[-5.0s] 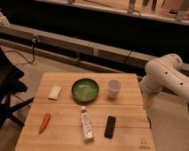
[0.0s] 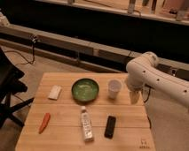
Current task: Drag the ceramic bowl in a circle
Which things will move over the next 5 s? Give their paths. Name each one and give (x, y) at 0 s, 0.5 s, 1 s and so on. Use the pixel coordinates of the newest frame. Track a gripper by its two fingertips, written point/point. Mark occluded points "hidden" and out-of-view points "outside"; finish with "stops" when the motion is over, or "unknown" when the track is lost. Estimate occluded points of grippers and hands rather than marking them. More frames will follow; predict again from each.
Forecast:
robot's right gripper: (133, 104)/(126, 84) (131, 102)/(124, 83) (129, 101)/(121, 82) (126, 100)/(119, 81) (123, 98)/(115, 80) (121, 96)/(112, 78) (117, 94)/(107, 77) (114, 93)/(103, 77) (111, 92)/(100, 77) (108, 93)/(97, 78) (106, 94)/(94, 80)

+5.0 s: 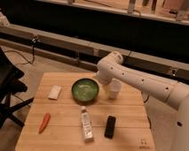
green ceramic bowl: (85, 90) (86, 90) (86, 90) (87, 89) (87, 89) (88, 88) (88, 88) (89, 88) (89, 87) stops
robot's right gripper: (106, 94)/(94, 80) (104, 95)/(92, 81) (102, 95)/(90, 82) (100, 96)/(88, 83) (100, 96)/(88, 83) (100, 97)/(88, 84) (100, 98)/(89, 85) (100, 98)/(89, 86) (98, 97)/(92, 89) (98, 96)/(95, 92) (100, 98)/(97, 94)

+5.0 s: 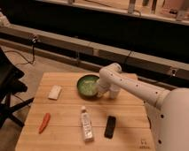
green ceramic bowl: (90, 86) (91, 87) (92, 88) (92, 88) (93, 89) (94, 90) (95, 90) (95, 91) (96, 92) (97, 92) (97, 93)
robot's right gripper: (100, 98)/(97, 94) (98, 99)/(95, 96) (99, 102)/(96, 98) (100, 105)/(97, 101) (103, 105)/(100, 101) (102, 104)/(100, 100) (104, 105)/(101, 101) (105, 105)/(102, 101) (106, 104)/(103, 100) (107, 104)/(104, 100) (107, 102)/(103, 99)

